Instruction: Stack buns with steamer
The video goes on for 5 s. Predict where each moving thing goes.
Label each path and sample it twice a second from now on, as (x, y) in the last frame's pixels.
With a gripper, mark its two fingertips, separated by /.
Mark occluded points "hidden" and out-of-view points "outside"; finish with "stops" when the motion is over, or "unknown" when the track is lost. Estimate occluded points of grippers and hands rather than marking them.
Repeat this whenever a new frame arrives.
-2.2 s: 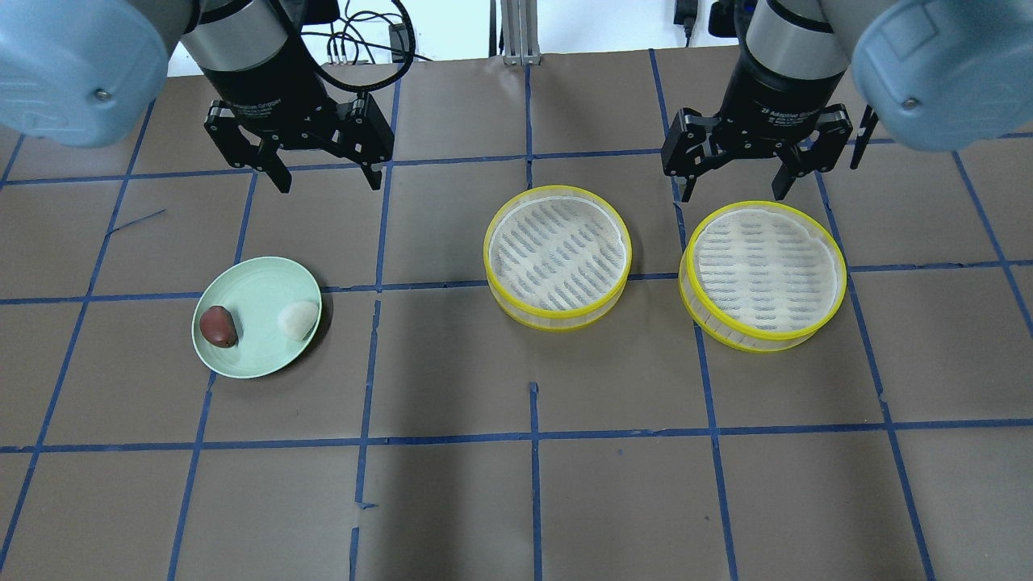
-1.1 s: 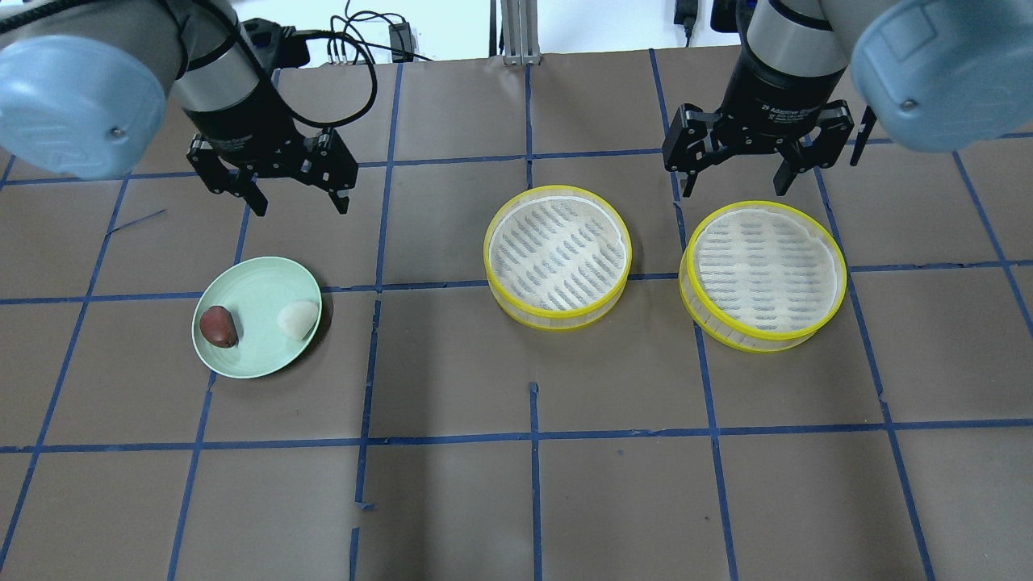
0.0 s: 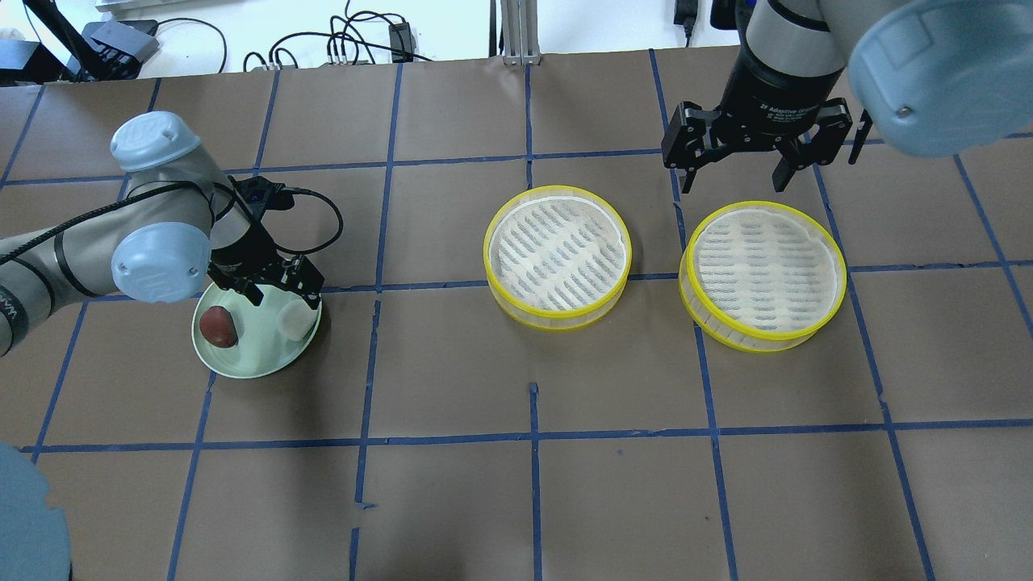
white bun: (297, 320) (290, 318) (284, 295) (381, 247) (522, 239) (564, 256) stops
robot's left gripper: (264, 302)/(316, 305) (276, 309)/(312, 311) (285, 288)/(289, 288) (360, 213)/(363, 212) (528, 229)/(532, 227) (549, 249)/(565, 243) (512, 231)/(565, 211) (383, 207)/(441, 193) (281, 211)/(338, 206) (252, 219)/(309, 218) (250, 223)/(307, 223)
robot's right gripper: (687, 185)/(772, 185) (687, 184)/(772, 184) (686, 184)/(772, 184) (687, 185)/(772, 184) (687, 185)/(772, 185) (687, 182)/(773, 182) (697, 183)/(783, 182) (787, 206)/(871, 206) (855, 242)/(926, 240) (847, 264)/(908, 263) (823, 256)/(878, 258)

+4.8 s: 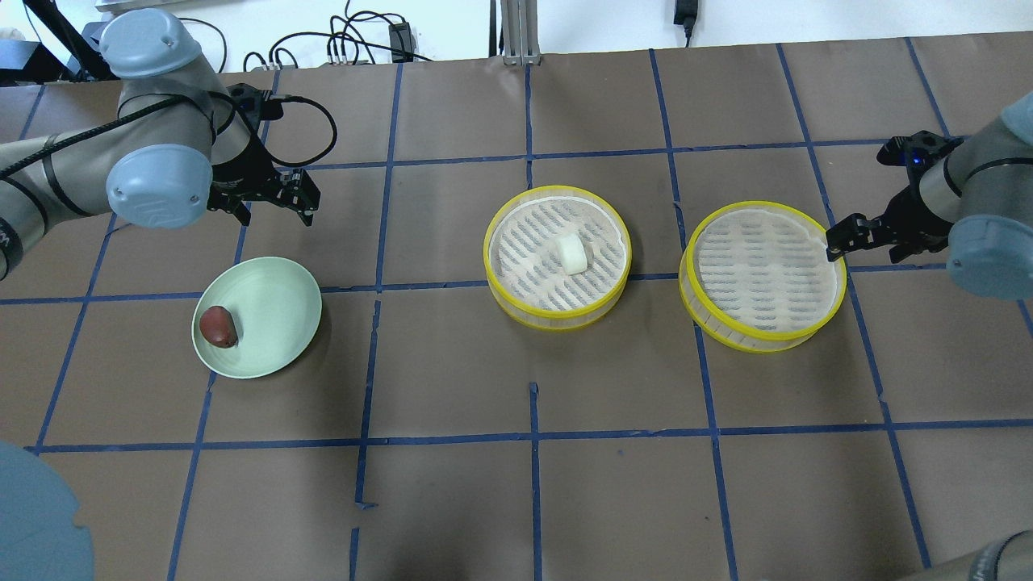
reddish-brown bun: (218, 326) (218, 326) (218, 326) (221, 328) (224, 331) (222, 321) (227, 293) (259, 255) (298, 232) (309, 227) (321, 221)
yellow-rimmed steamer basket: (763, 276) (763, 276) (763, 276) (763, 276) (763, 276) (774, 265) (761, 239) (678, 217) (588, 217) (575, 224) (563, 231)
robot's left gripper: (251, 222)/(308, 221) (229, 234)/(283, 235) (208, 298)/(260, 297) (199, 324)/(249, 322) (210, 329)/(240, 328) (220, 326)/(227, 326) (217, 294)/(221, 294) (256, 254)/(261, 254) (308, 223)/(313, 223) (322, 216)/(328, 215) (323, 214)/(328, 214)
robot's right gripper: (833, 254)/(892, 256) (815, 260)/(862, 262) (812, 262)/(860, 263) (813, 263)/(858, 264) (828, 266)/(837, 266) (838, 260)/(843, 260) (859, 235)/(865, 235) (755, 205)/(761, 206) (640, 218)/(645, 219) (625, 222)/(630, 223) (629, 234)/(635, 234)

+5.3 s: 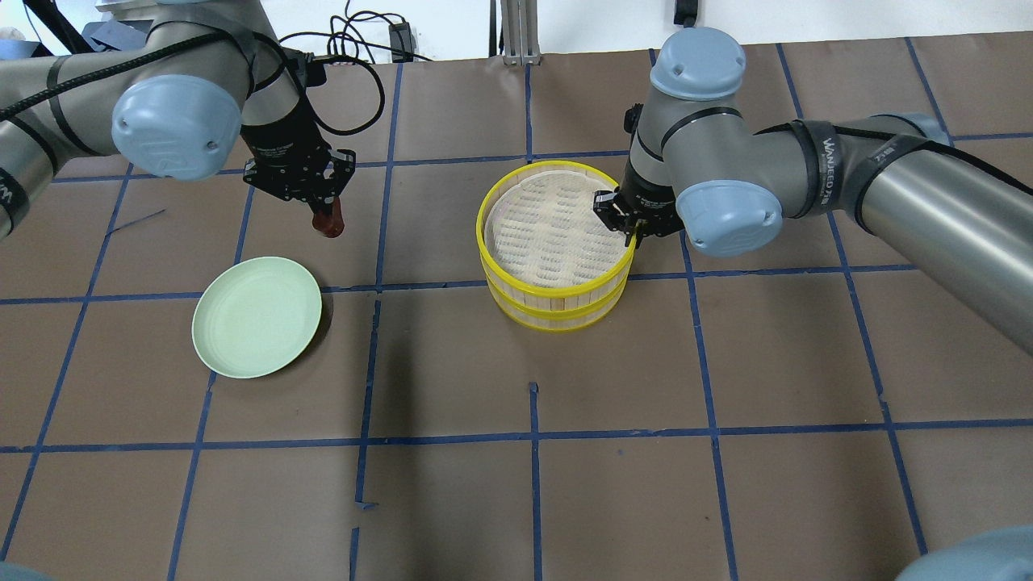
reddish-brown bun: (328, 218) (332, 216) (400, 209) (476, 225) (537, 242) (532, 240) (529, 238) (534, 244) stops
robot's left gripper: (323, 214)/(328, 213) (326, 213)/(331, 213) (388, 207)/(393, 206) (488, 212)/(493, 210) (537, 242)/(542, 241) (524, 238)/(555, 231) (514, 232)/(566, 219) (507, 225)/(561, 214) (338, 185)/(405, 182) (231, 203)/(311, 203) (255, 209)/(333, 204)
robot's right gripper: (630, 239)/(635, 239) (628, 240)/(638, 242) (635, 228)/(684, 234) (719, 203)/(799, 207) (721, 166)/(810, 169) (699, 159)/(786, 159) stops

